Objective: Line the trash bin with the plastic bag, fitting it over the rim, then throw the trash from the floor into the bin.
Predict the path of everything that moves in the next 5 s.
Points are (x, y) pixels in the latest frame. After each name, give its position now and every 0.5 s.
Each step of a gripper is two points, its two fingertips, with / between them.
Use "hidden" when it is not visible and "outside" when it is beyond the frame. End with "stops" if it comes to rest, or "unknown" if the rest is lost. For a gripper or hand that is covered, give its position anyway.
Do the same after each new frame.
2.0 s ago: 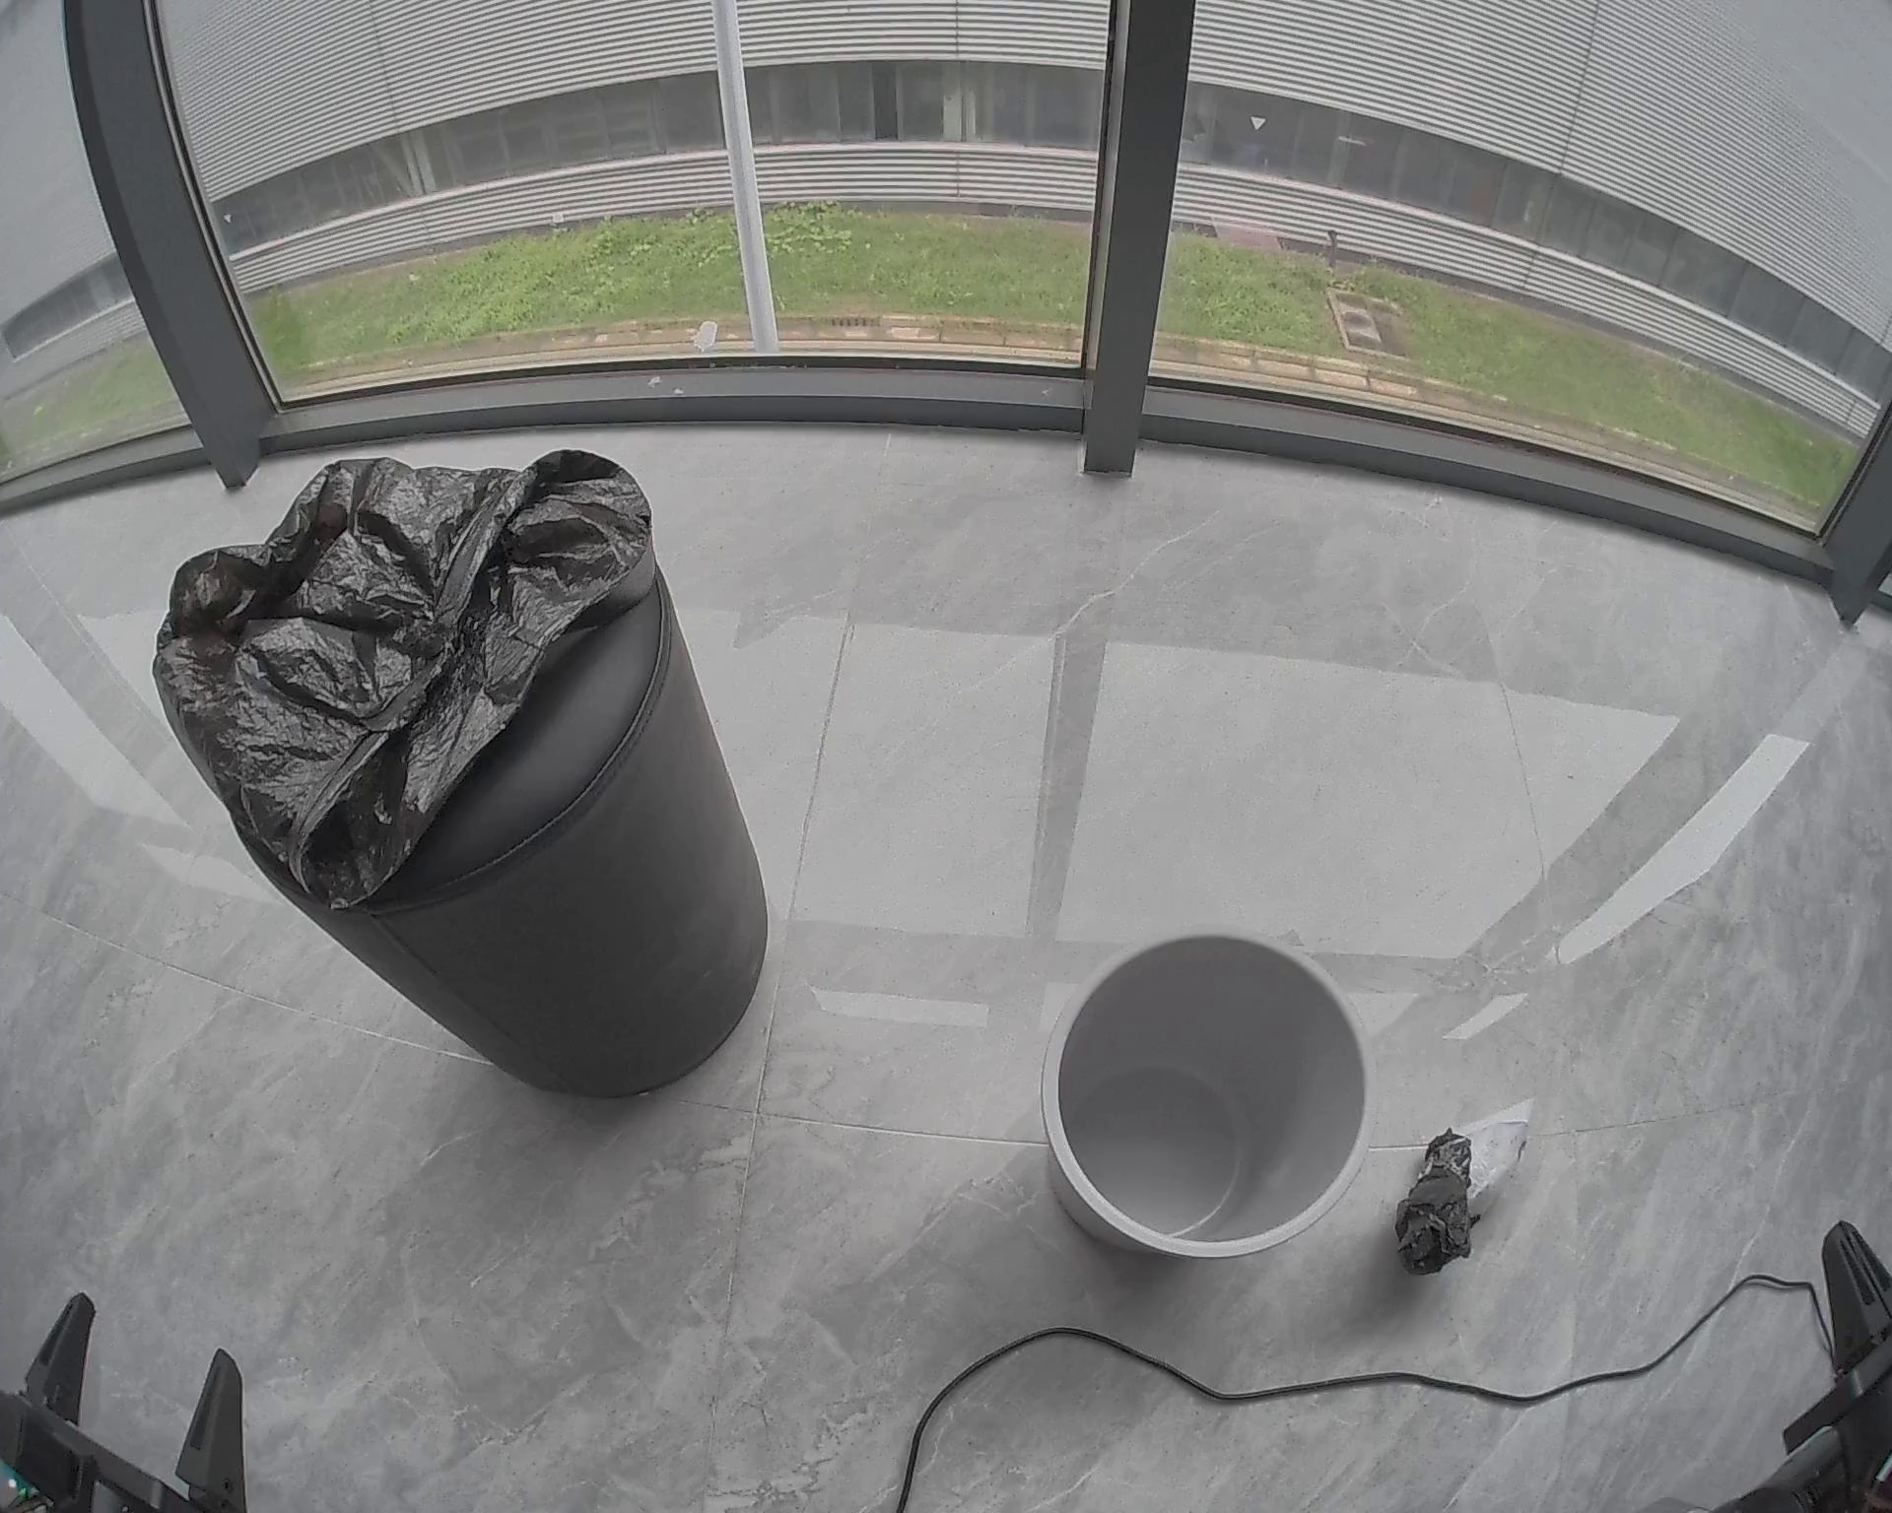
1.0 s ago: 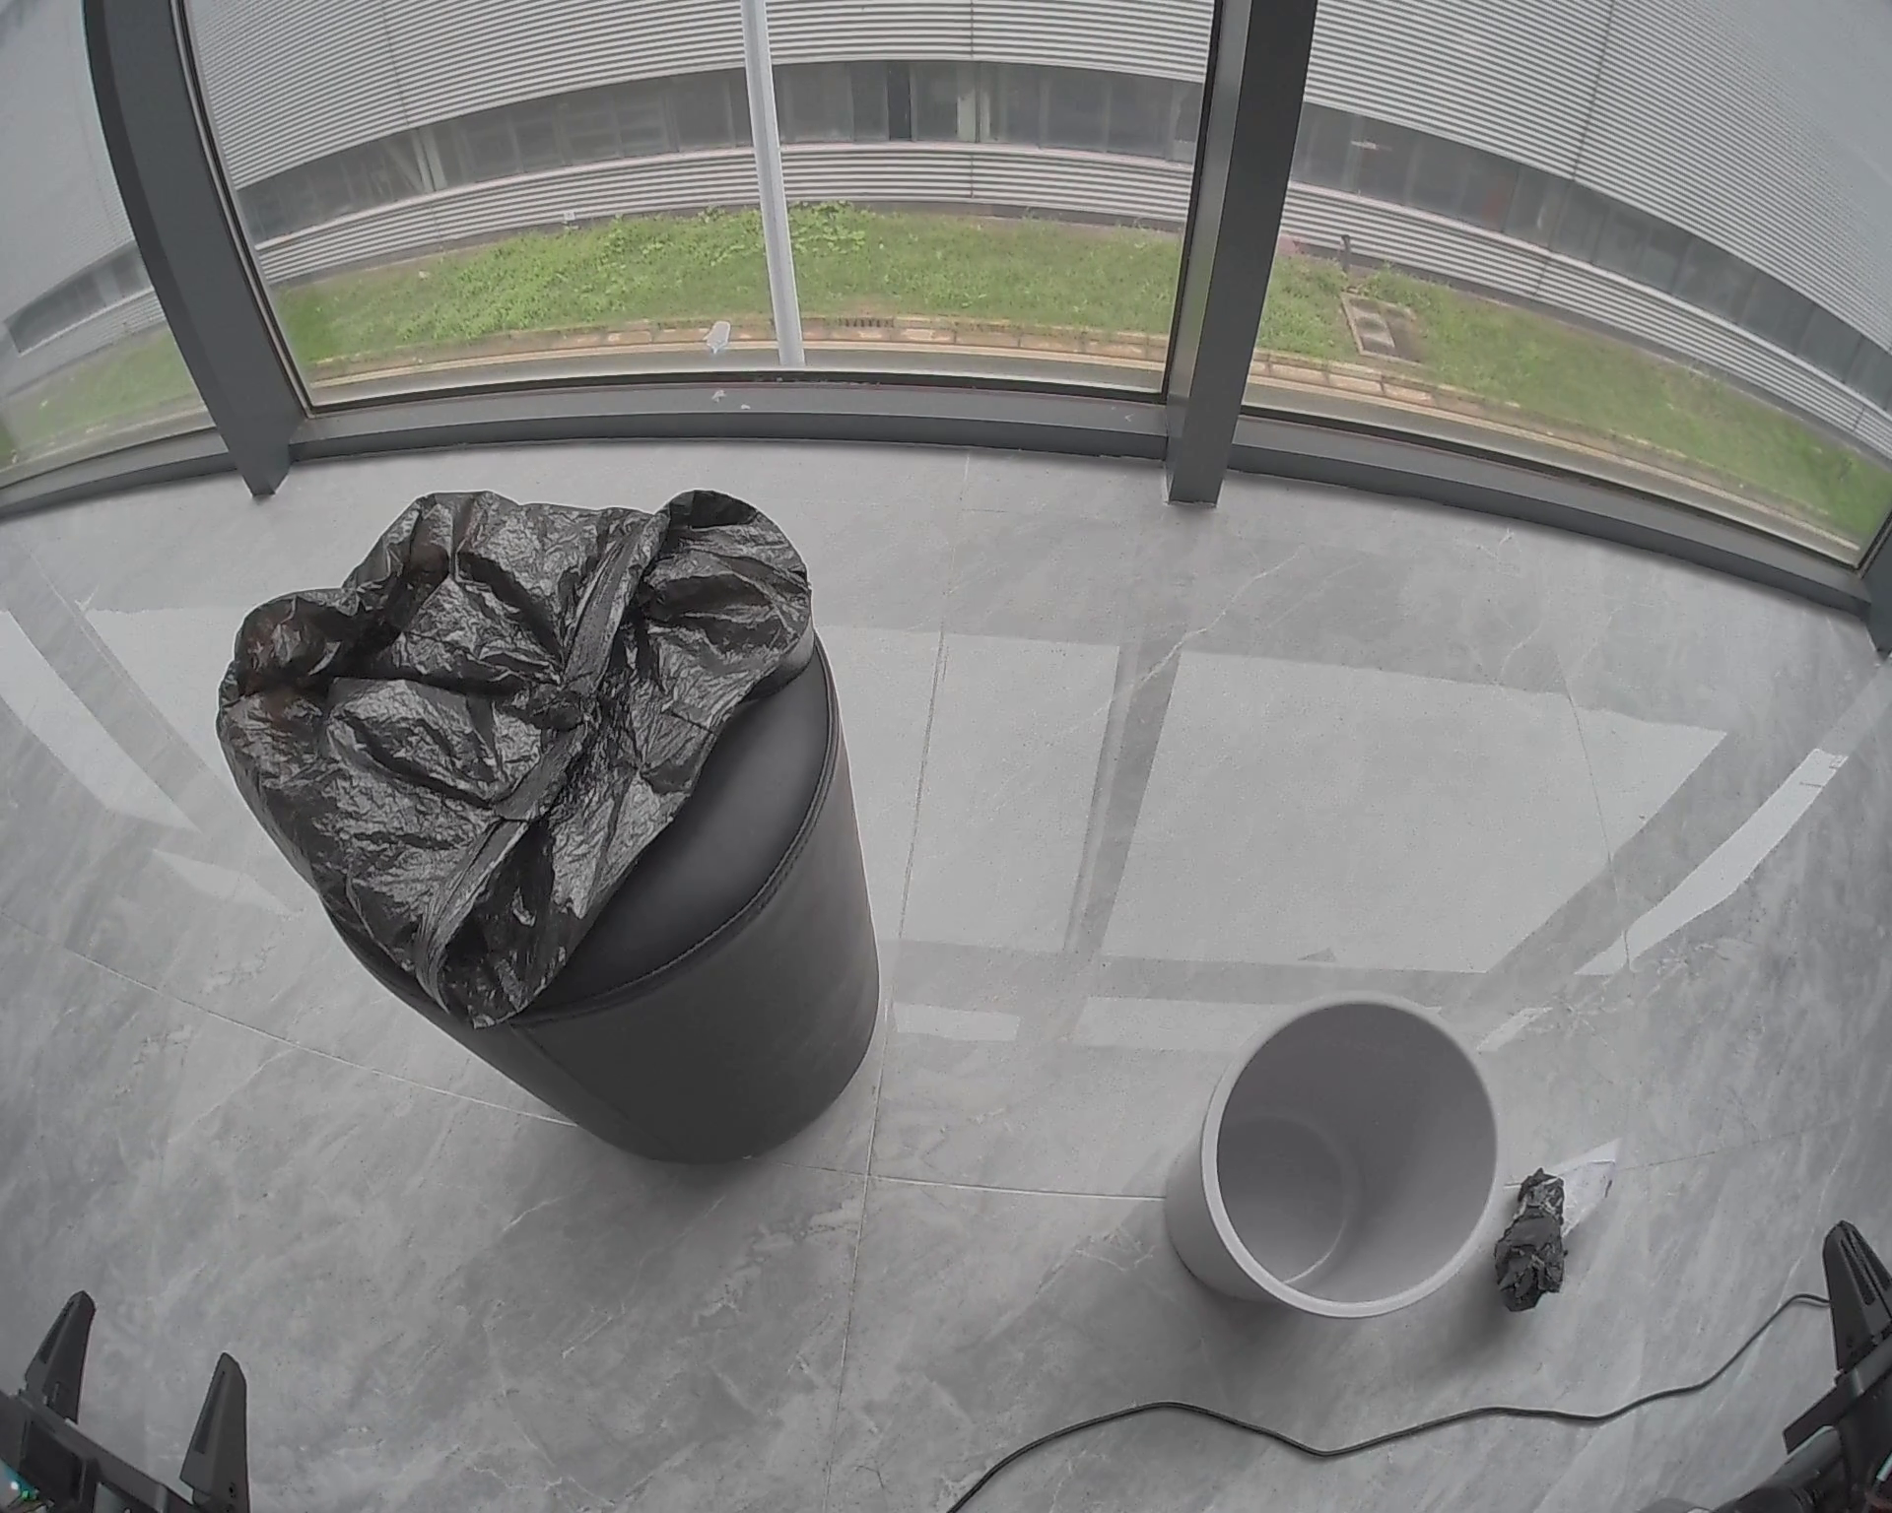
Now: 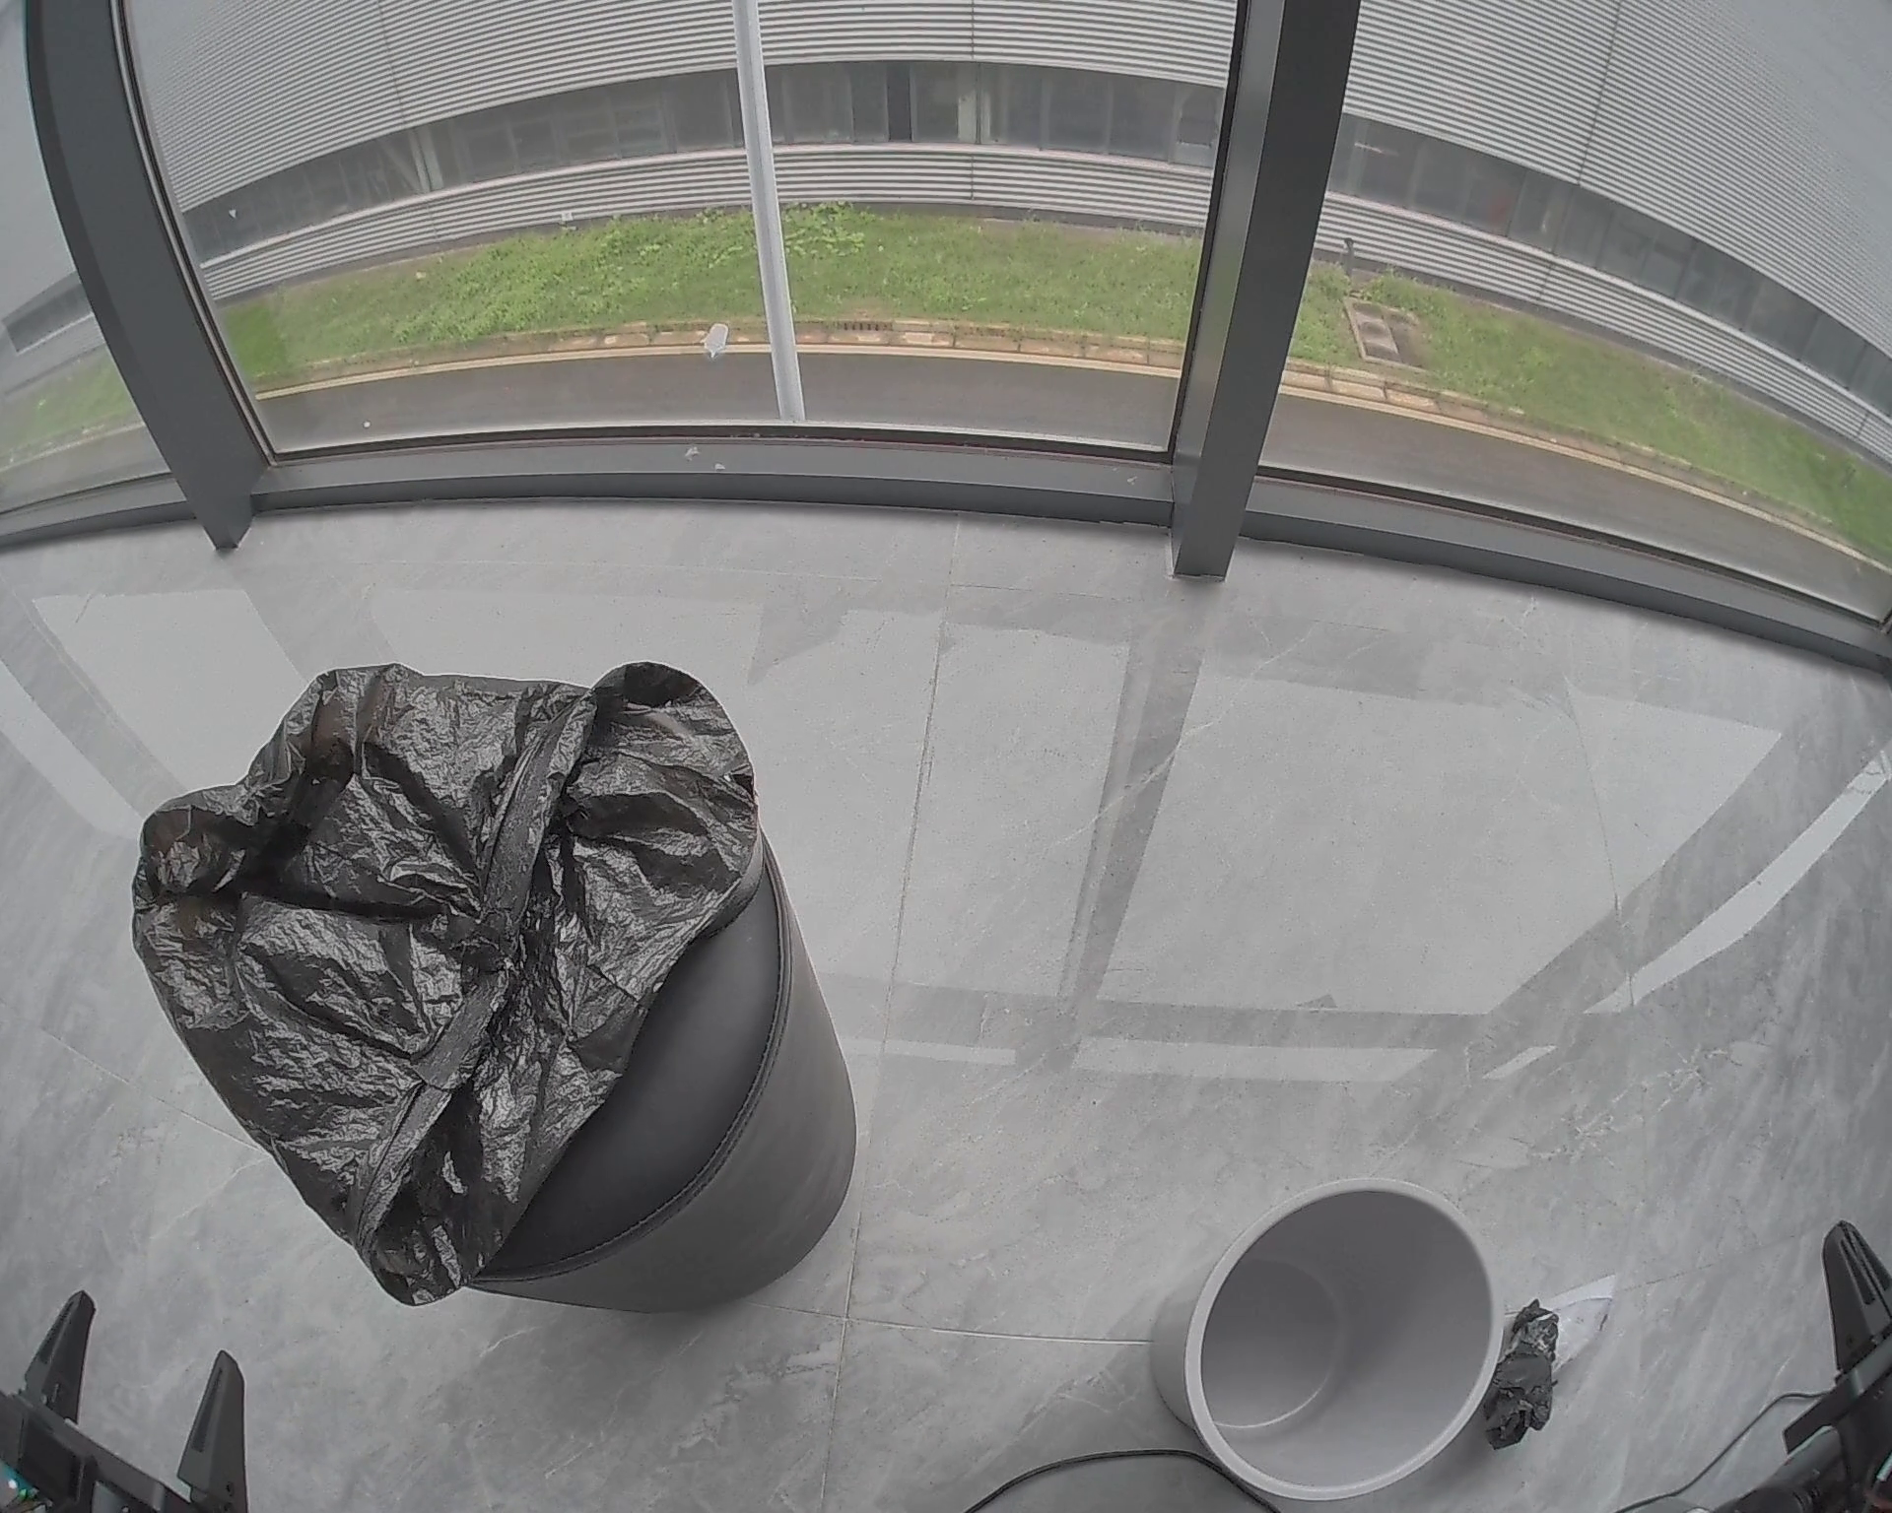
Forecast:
black plastic bag: (432, 940) (432, 940) (432, 940) (432, 940) (432, 940) (430, 940) (435, 937) (443, 935) (443, 940) (434, 891) (425, 842)
robot's left gripper: (93, 1300)/(228, 1360) (89, 1285)/(225, 1356) (76, 1151)/(174, 1205) (331, 1185)/(433, 1191) (332, 1188)/(448, 1186) (355, 1211)/(456, 1157) (368, 1210)/(472, 1151) (413, 1162)/(419, 1160) (395, 1171)/(401, 1170) (290, 1007)/(297, 1009) (239, 889)/(246, 894)

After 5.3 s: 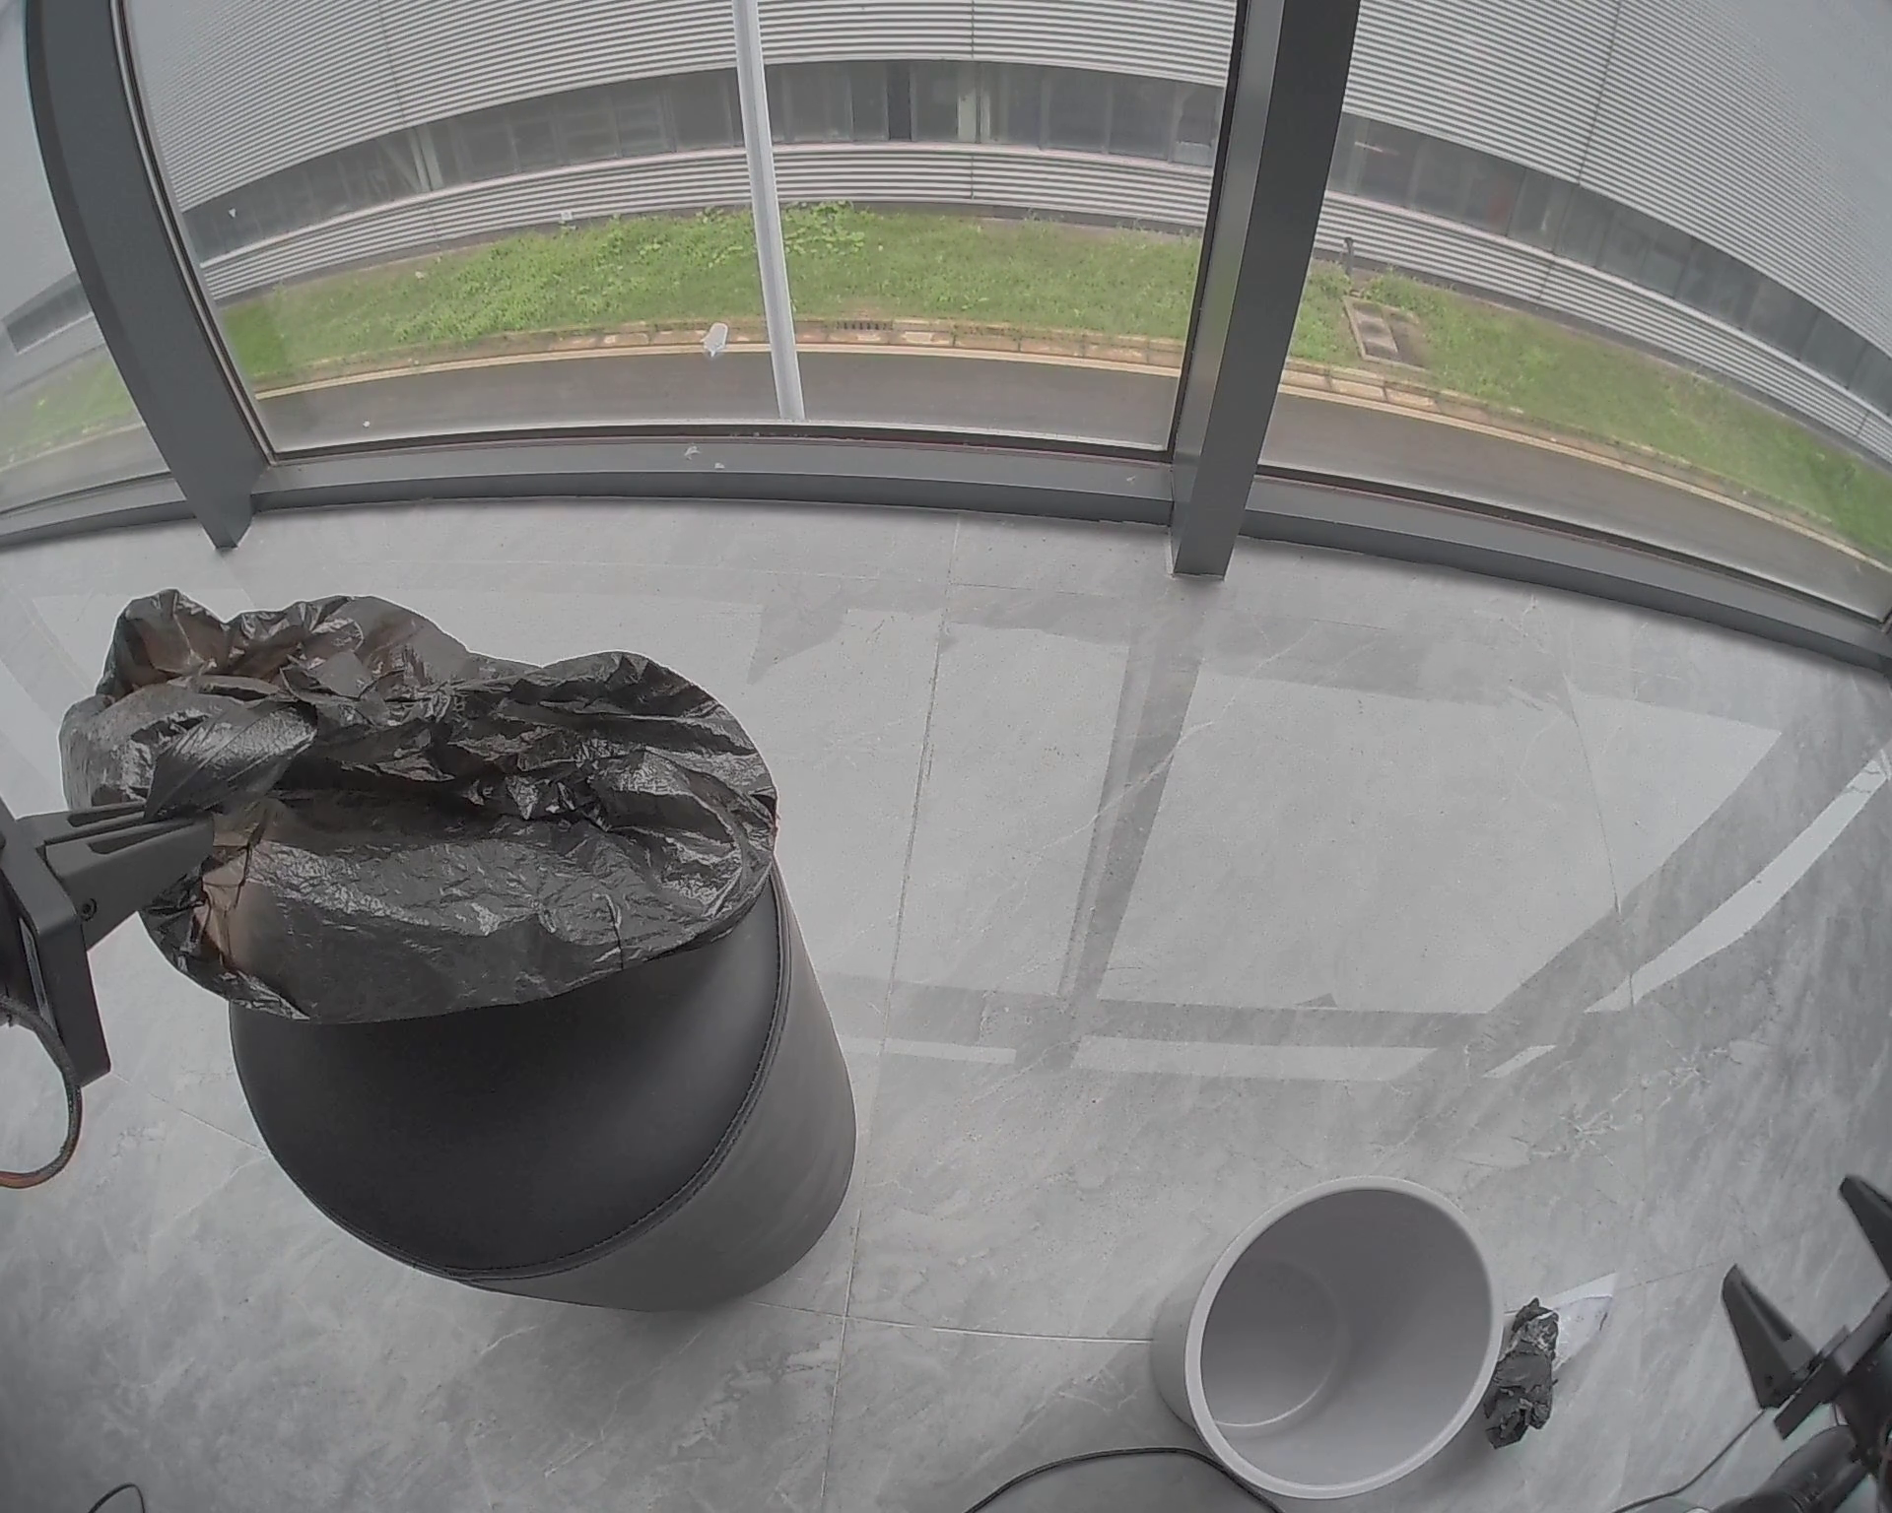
black plastic bag: (420, 813) (414, 821) (409, 806) (408, 850) (408, 912) (406, 925) (405, 906) (431, 875) (562, 833) (931, 745) (1165, 848)
robot's left gripper: (195, 814)/(202, 820) (196, 843)/(202, 849) (184, 773)/(190, 780) (138, 964)/(144, 974) (138, 957)/(144, 966) (139, 966)/(145, 976) (133, 931)/(138, 941) (161, 928)/(167, 938) (251, 858)/(257, 867) (636, 573)/(642, 573) (939, 720)/(946, 719)
robot's right gripper: (1747, 1266)/(1853, 1183) (1725, 903)/(1816, 818) (1233, 597)/(1372, 547) (769, 770)/(918, 686) (718, 817)/(861, 723) (689, 795)/(831, 704) (701, 788)/(835, 705) (764, 735)/(770, 731) (871, 701)/(877, 697) (1156, 646)/(1162, 643) (1355, 682)/(1360, 678)

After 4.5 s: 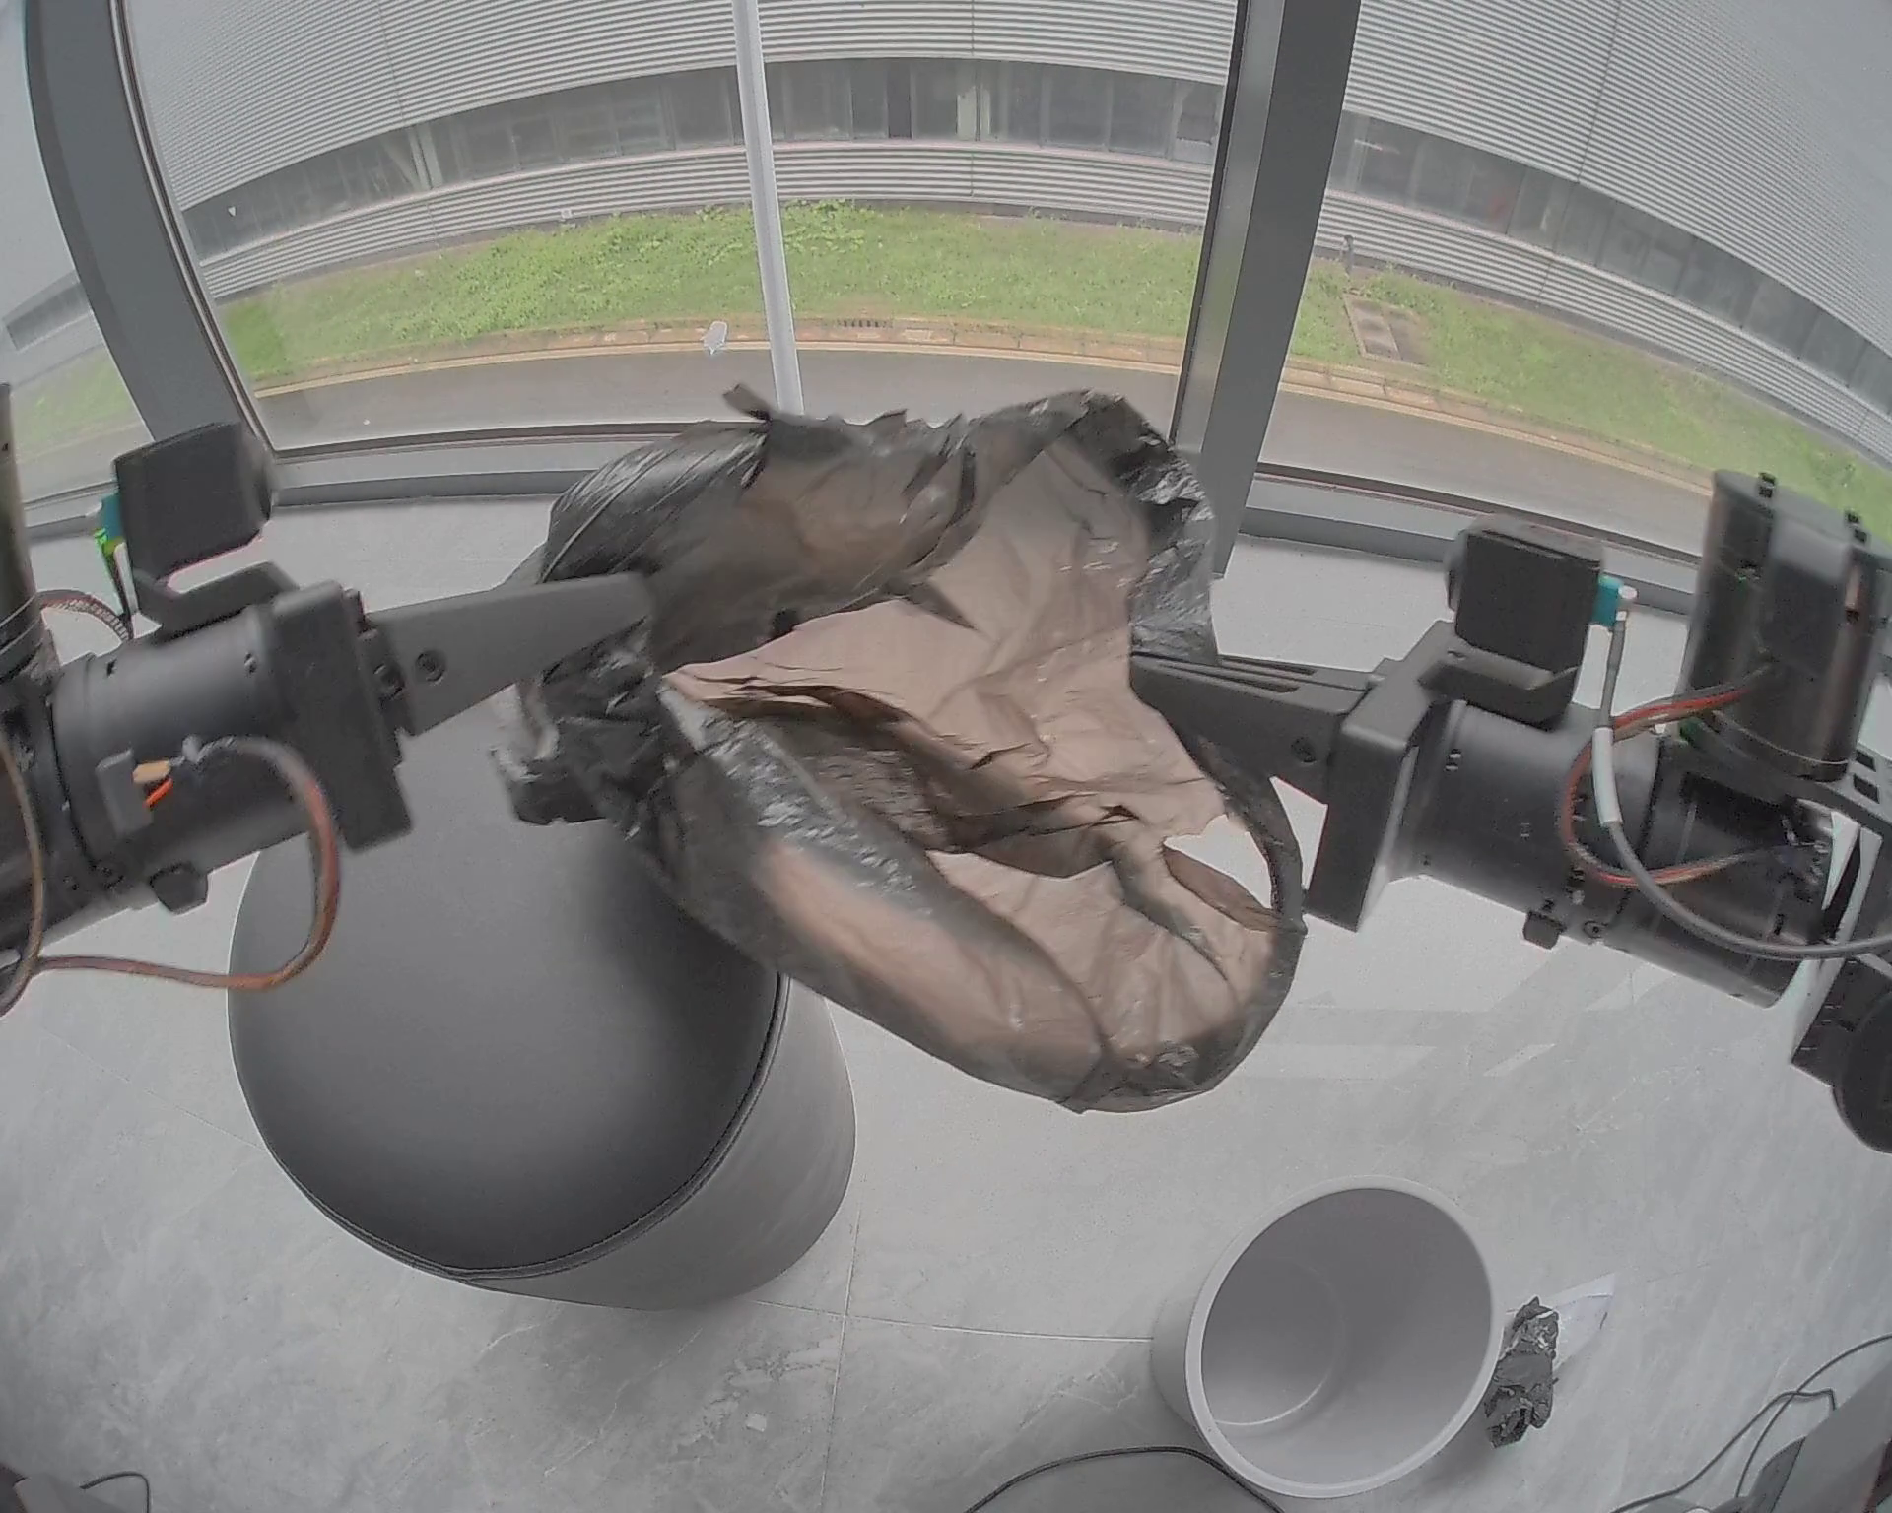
black plastic bag: (931, 745) (1165, 848) (1218, 922) (1203, 999) (1188, 1025) (1188, 1075) (1183, 1110) (1154, 1092) (1126, 1073) (1115, 1085) (1115, 1091)
robot's left gripper: (636, 573)/(642, 573) (939, 720)/(946, 719) (978, 824)/(985, 825) (966, 943)/(974, 944) (962, 1007)/(969, 1009) (976, 1047)/(982, 1049) (996, 1030)/(1001, 1032) (973, 1020)/(977, 1022) (973, 1031)/(977, 1032) (970, 1057)/(974, 1058) (949, 1028)/(953, 1028)
robot's right gripper: (1156, 646)/(1162, 643) (1355, 682)/(1360, 678) (1380, 739)/(1384, 735) (1351, 820)/(1355, 815) (1325, 860)/(1329, 855) (1319, 928)/(1324, 922) (1283, 1022)/(1288, 1016) (1208, 1005)/(1213, 1001) (1168, 992)/(1173, 988) (1188, 1019)/(1193, 1014) (1215, 1026)/(1219, 1022)

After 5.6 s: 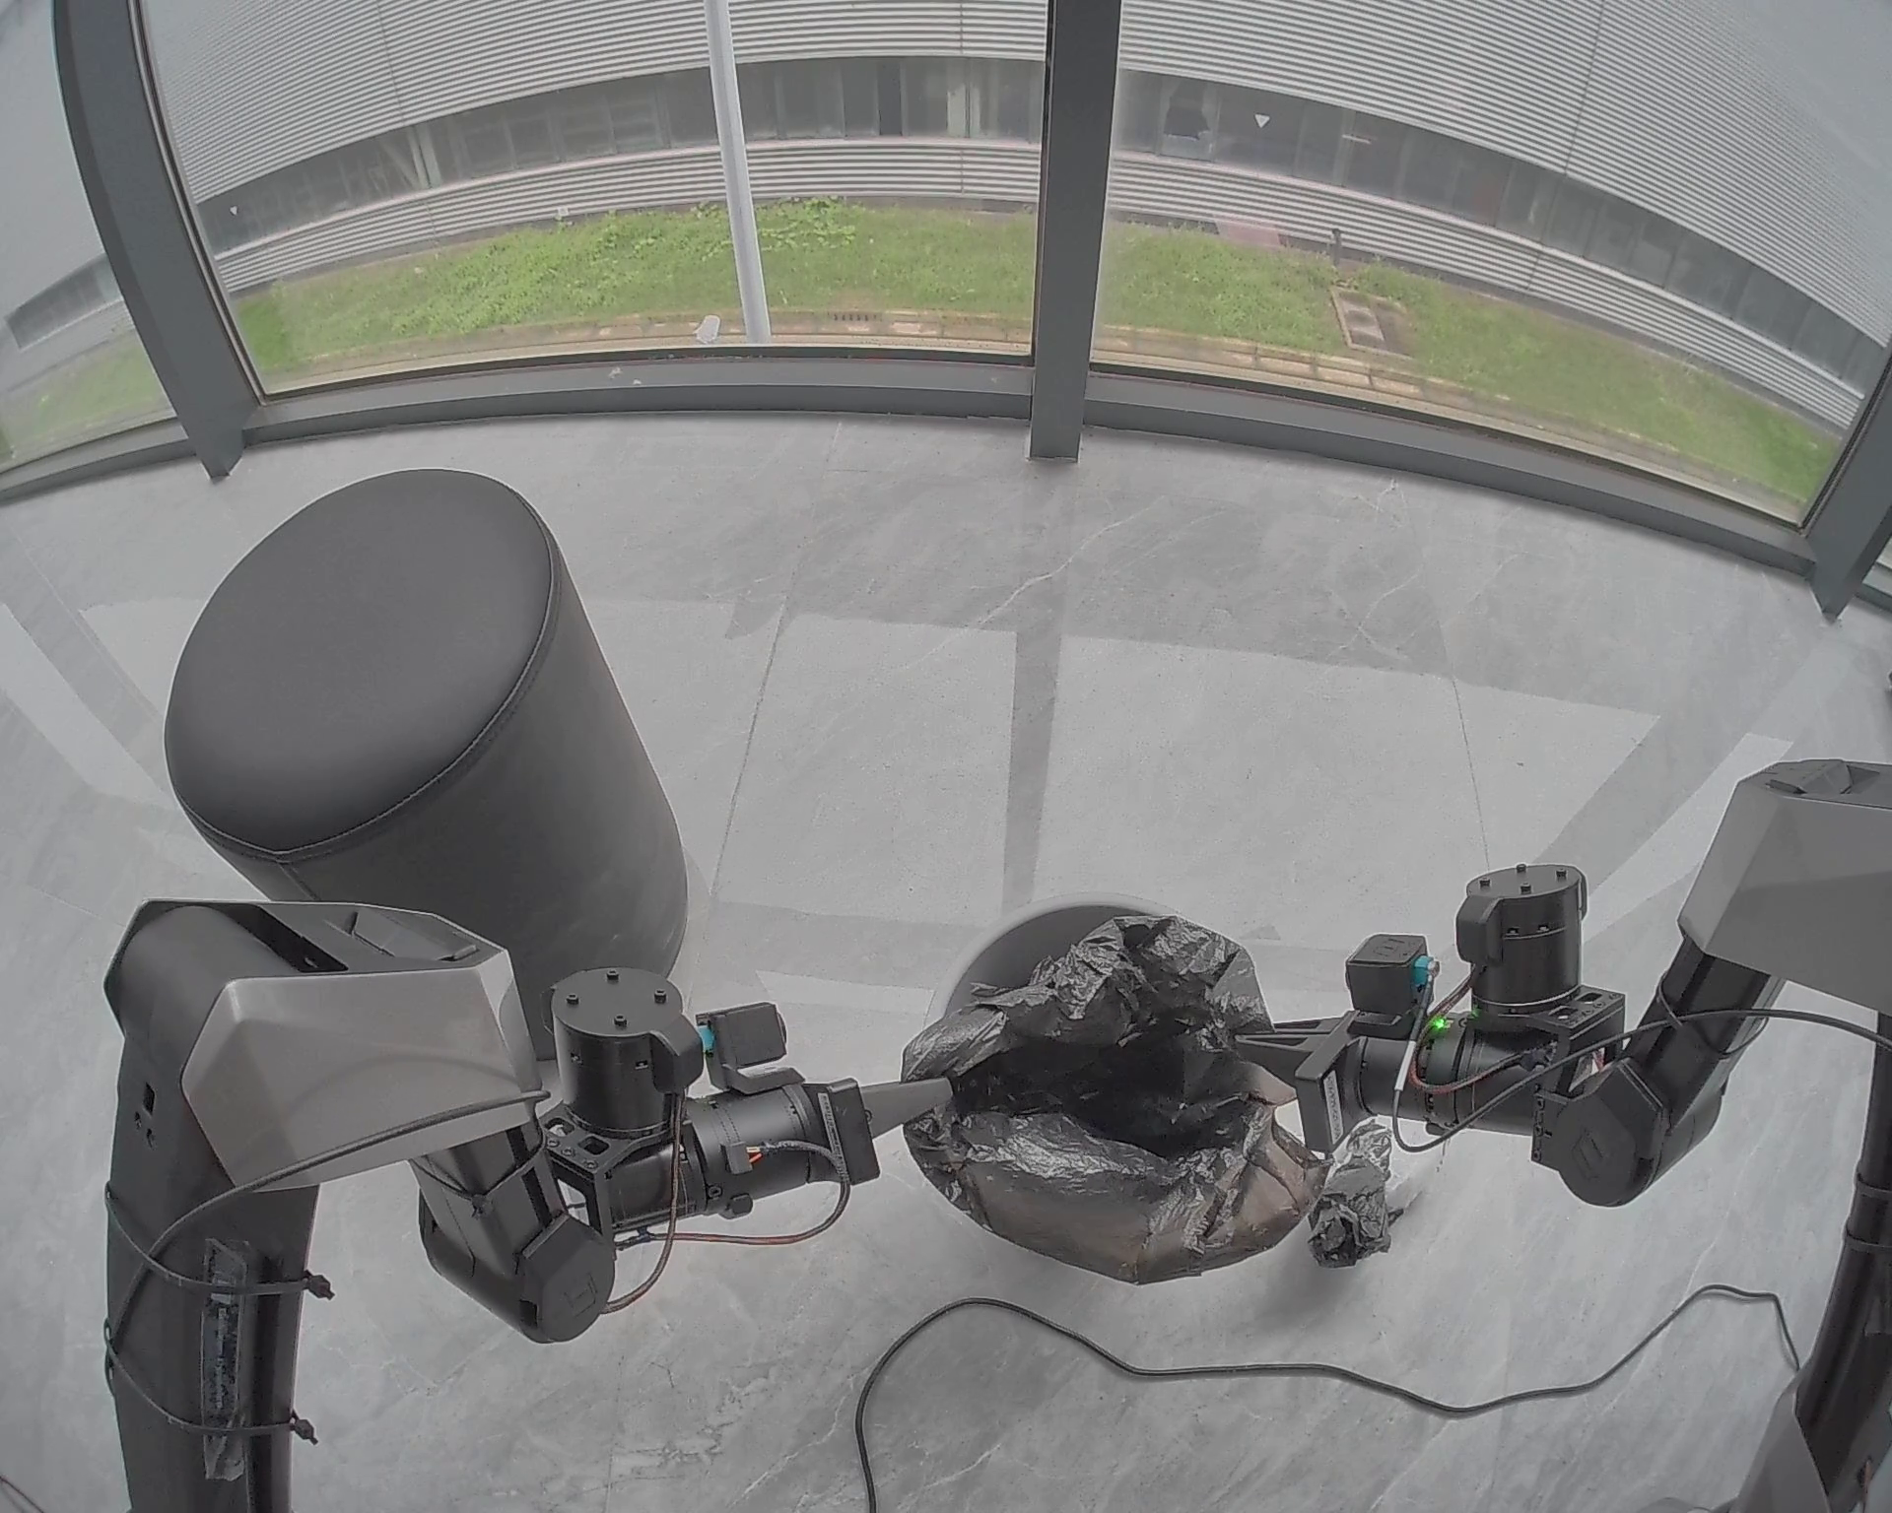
robot's left gripper: (943, 1083)/(947, 1083) (914, 1082)/(919, 1083) (917, 1053)/(922, 1054) (981, 1001)/(986, 1002) (1008, 1006)/(1013, 1008) (996, 998)/(1001, 999) (989, 992)/(994, 993) (994, 986)/(999, 988) (999, 977)/(1004, 979) (1014, 980)/(1019, 982) (996, 967)/(1001, 969)
robot's right gripper: (1243, 1030)/(1247, 1026) (1253, 1043)/(1257, 1039) (1263, 1078)/(1353, 1011) (1166, 1039)/(1250, 941) (1148, 956)/(1228, 853) (1128, 984)/(1206, 874) (1245, 973)/(1321, 875) (1135, 1029)/(1206, 924) (1072, 1071)/(1139, 960) (1103, 1033)/(1143, 976) (1151, 970)/(1154, 965)

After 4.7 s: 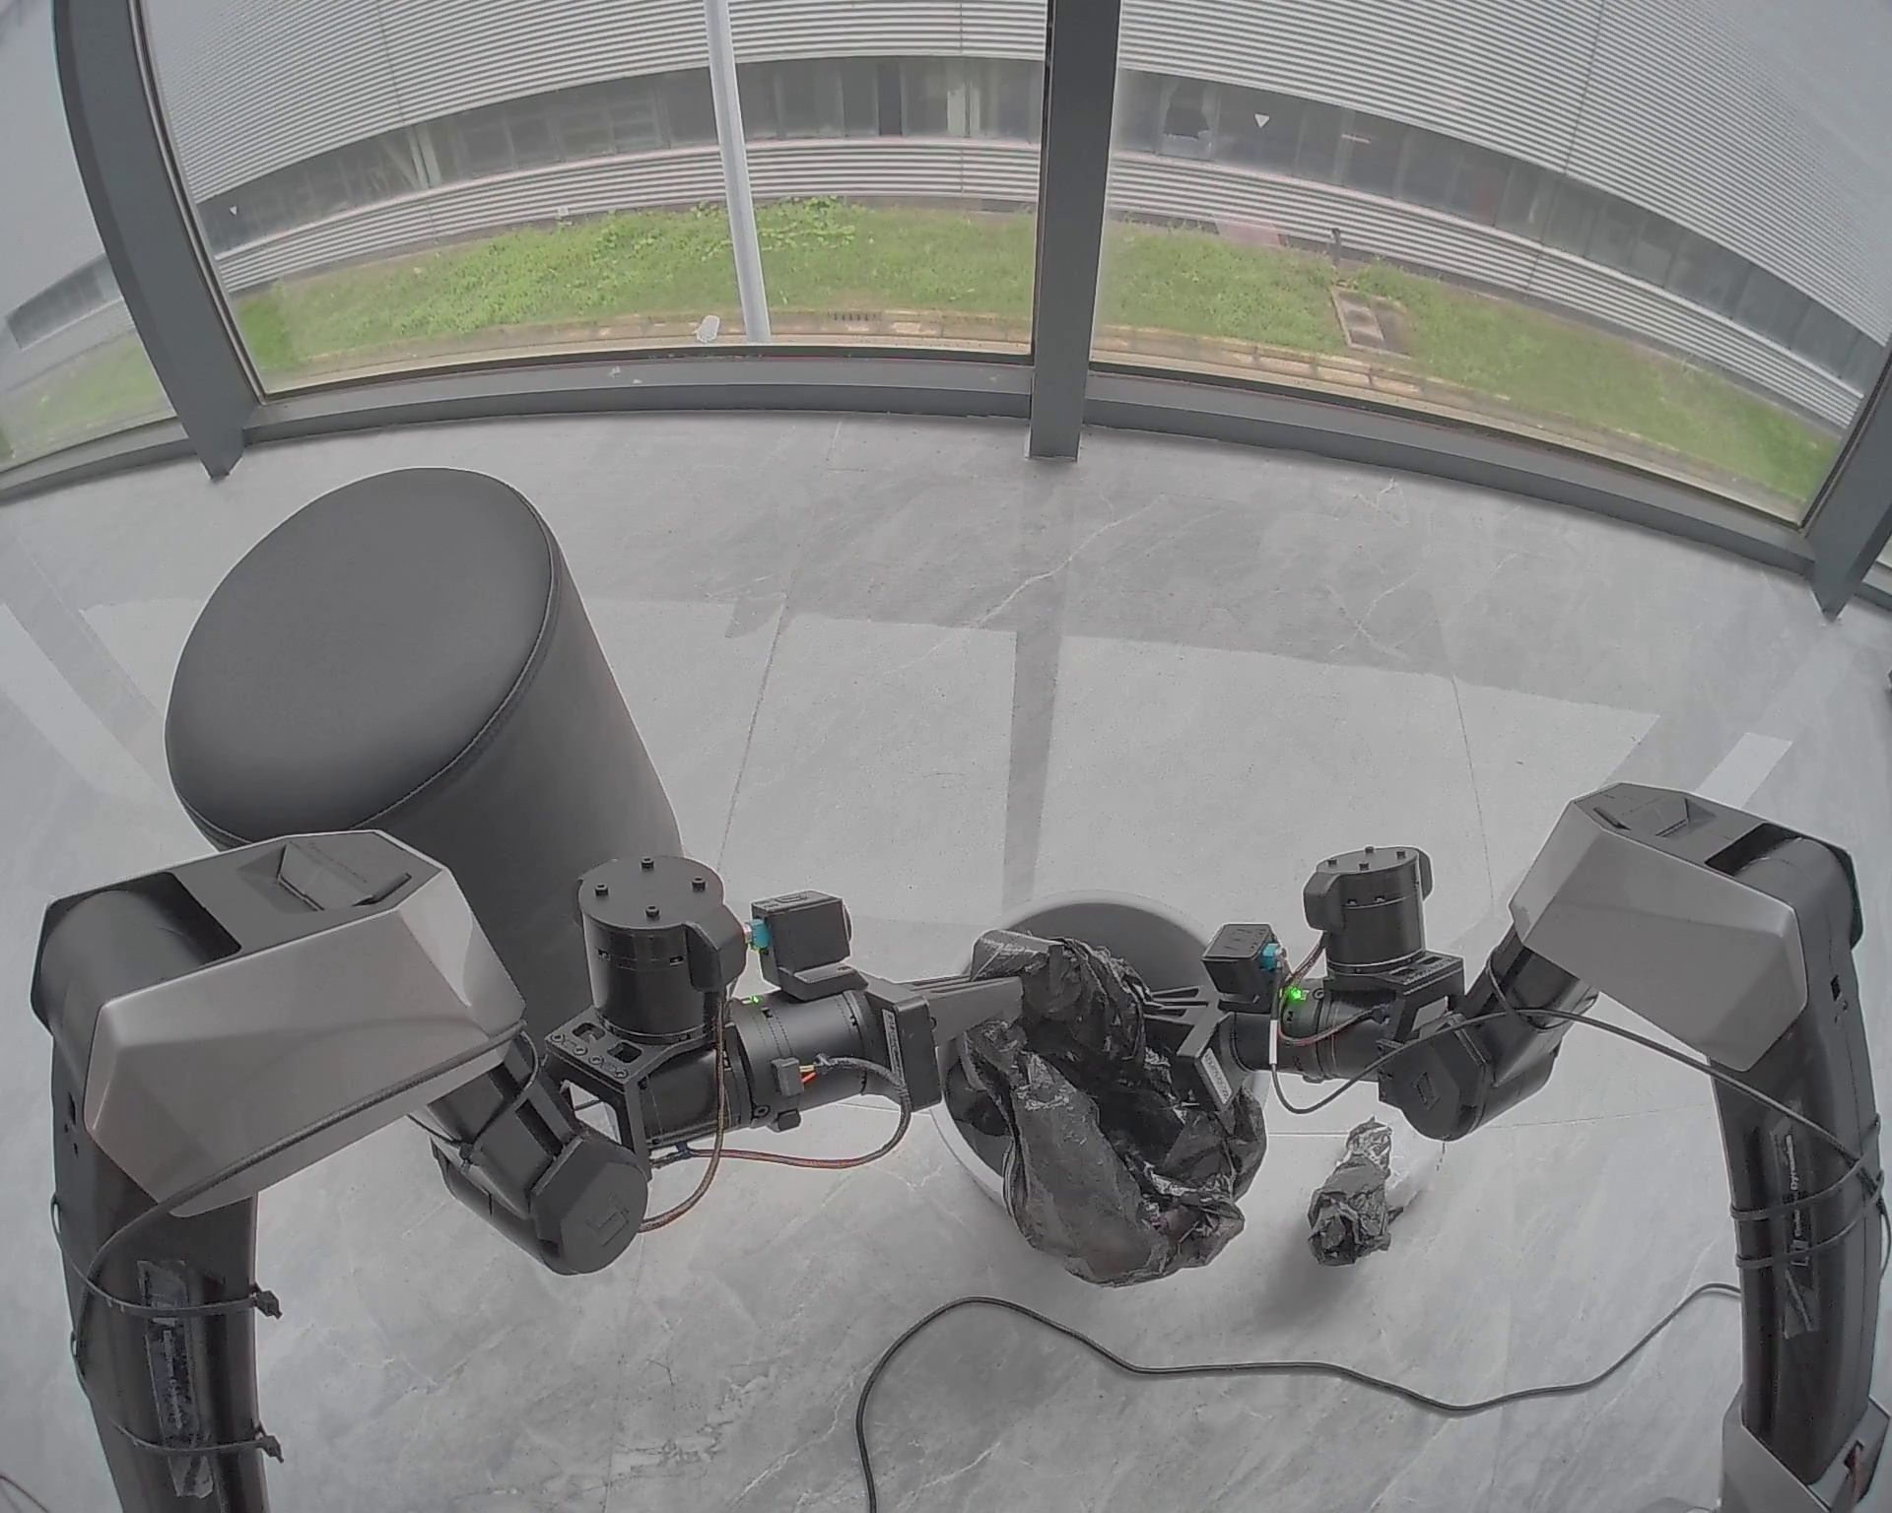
black plastic bag: (1097, 1111) (1117, 1067) (1117, 1073) (1098, 1046) (1096, 1039) (1099, 1038) (1105, 1050) (1110, 1060) (1112, 1064) (1088, 1079) (1088, 1061)
robot's left gripper: (1012, 979)/(1016, 980) (974, 958)/(979, 959) (952, 985)/(956, 985) (903, 969)/(907, 970) (914, 943)/(919, 944) (912, 963)/(917, 963) (916, 1004)/(921, 1004) (924, 983)/(929, 983) (926, 975)/(931, 976) (887, 1005)/(892, 1005) (899, 962)/(904, 963)
robot's right gripper: (1133, 1002)/(1137, 997) (1190, 924)/(1193, 920) (1222, 892)/(1226, 888) (1182, 871)/(1186, 867) (1142, 884)/(1210, 808) (1170, 881)/(1251, 793) (1208, 884)/(1289, 797) (1191, 911)/(1272, 823) (1145, 941)/(1224, 847) (1145, 934)/(1225, 841) (1161, 1001)/(1240, 905)

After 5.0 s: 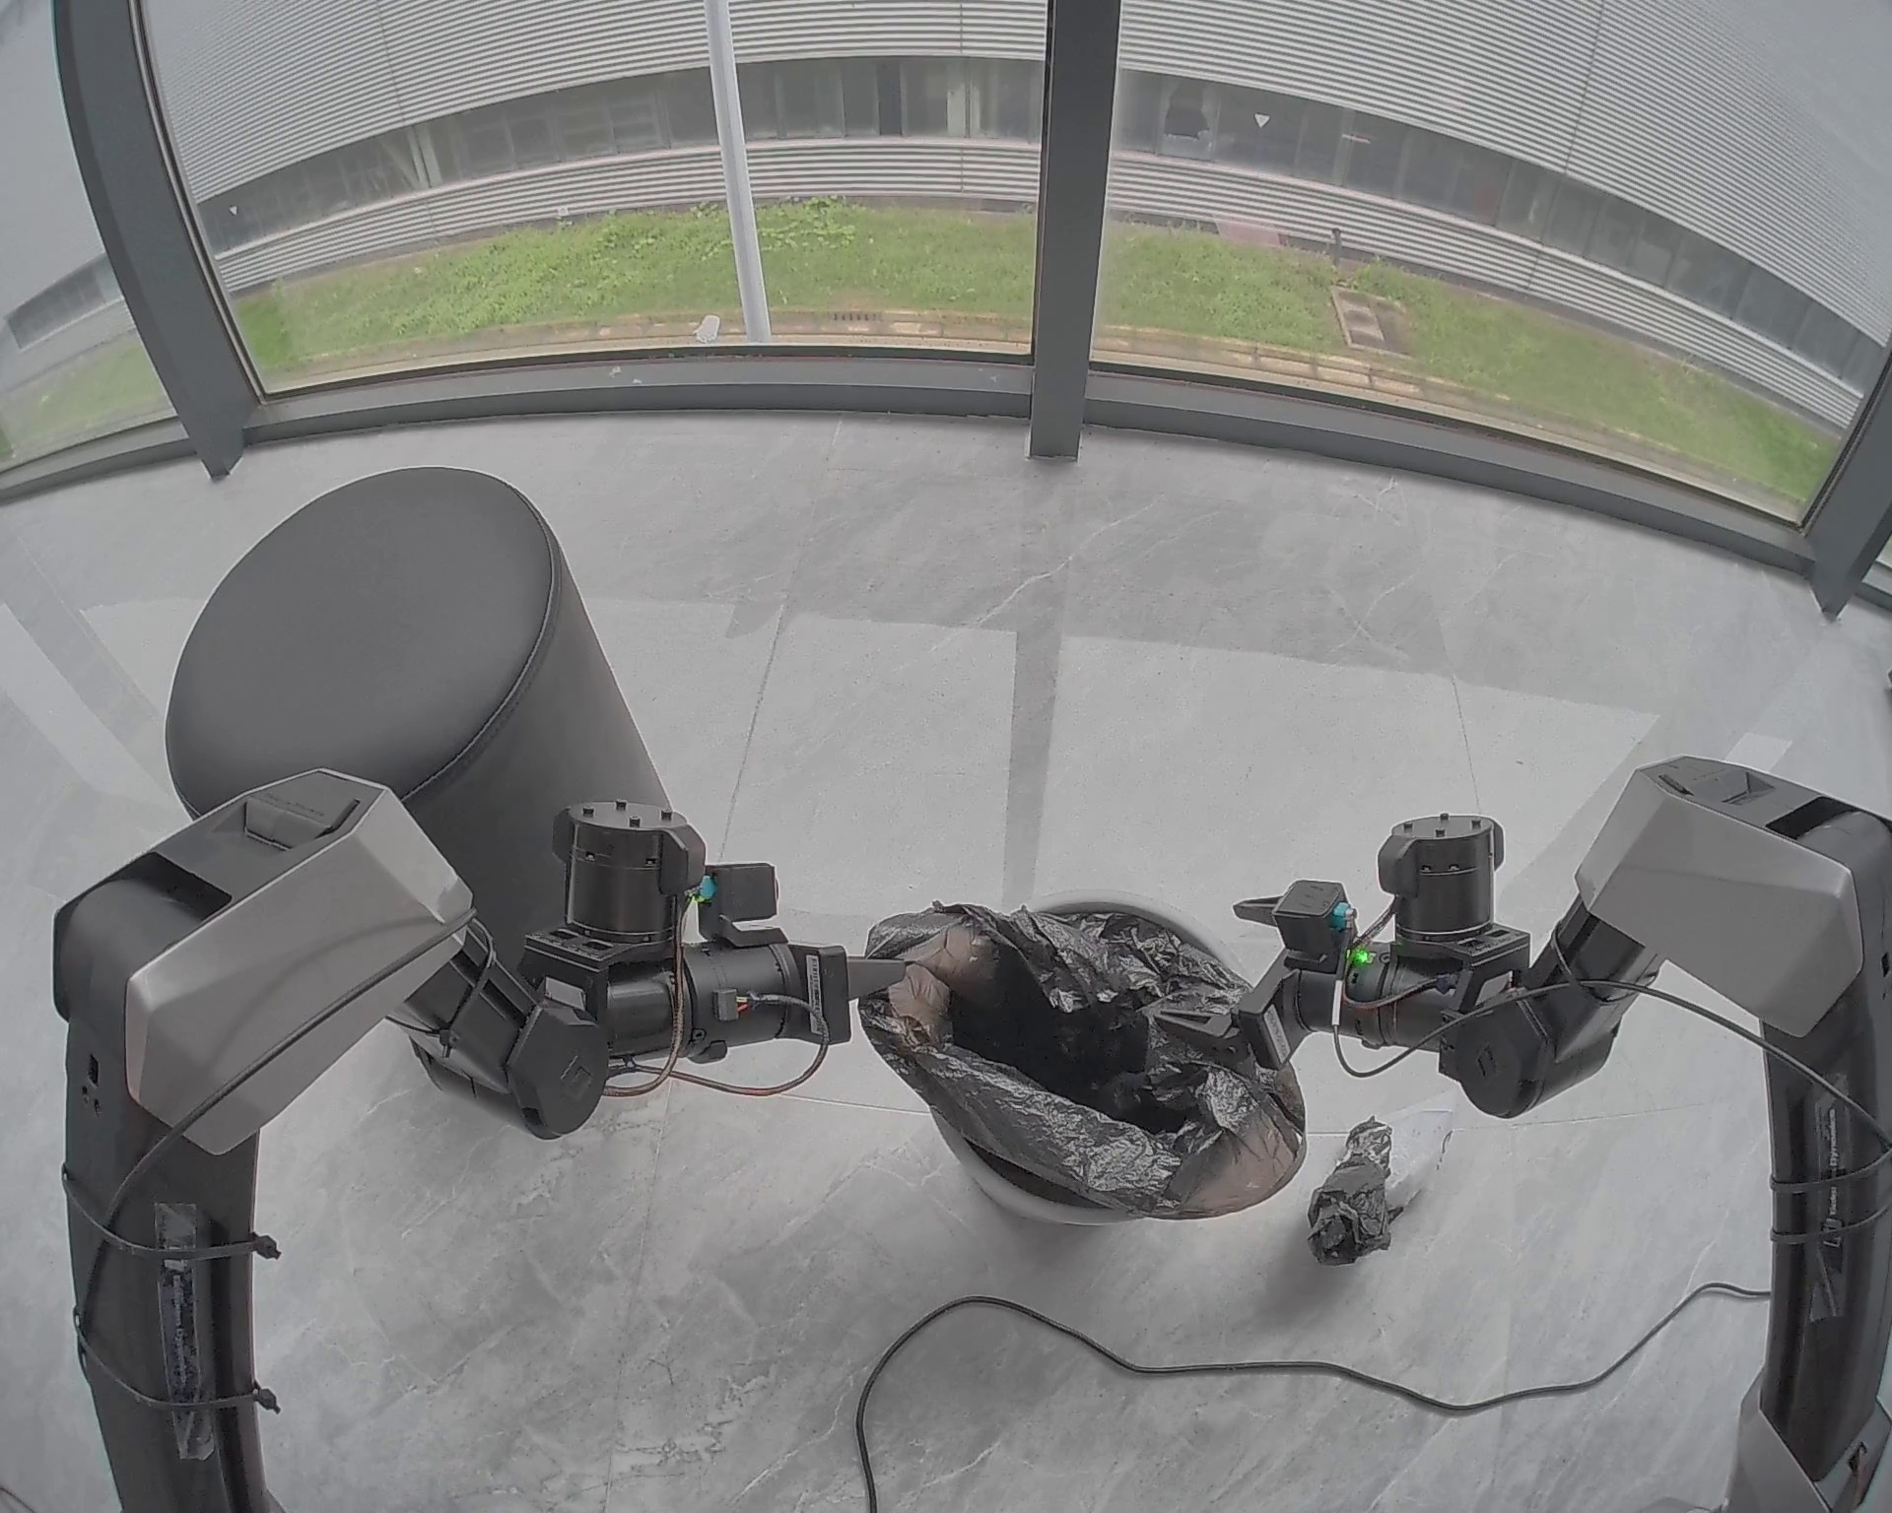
black plastic bag: (1088, 1061) (1097, 1048) (1102, 1035) (1106, 1029) (1106, 1011) (1110, 1012) (1104, 1021) (1105, 1021) (1126, 1014) stops
robot's left gripper: (899, 962)/(904, 963) (927, 933)/(932, 934) (926, 937)/(931, 938) (921, 945)/(926, 946) (904, 958)/(909, 959) (912, 961)/(917, 962) (918, 964)/(923, 964) (948, 944)/(953, 944) (972, 934)/(978, 933) (973, 926)/(979, 926) (1008, 935)/(1013, 934)
robot's right gripper: (1161, 1001)/(1240, 905) (1196, 984)/(1240, 934) (1217, 954)/(1221, 949) (1219, 927)/(1224, 922) (1263, 908)/(1267, 904) (1252, 899)/(1256, 895) (1200, 926)/(1290, 848) (1150, 1114)/(1230, 996) (1095, 1276)/(1159, 1130) (1090, 1222)/(1166, 1090) (1077, 1171)/(1161, 1050)

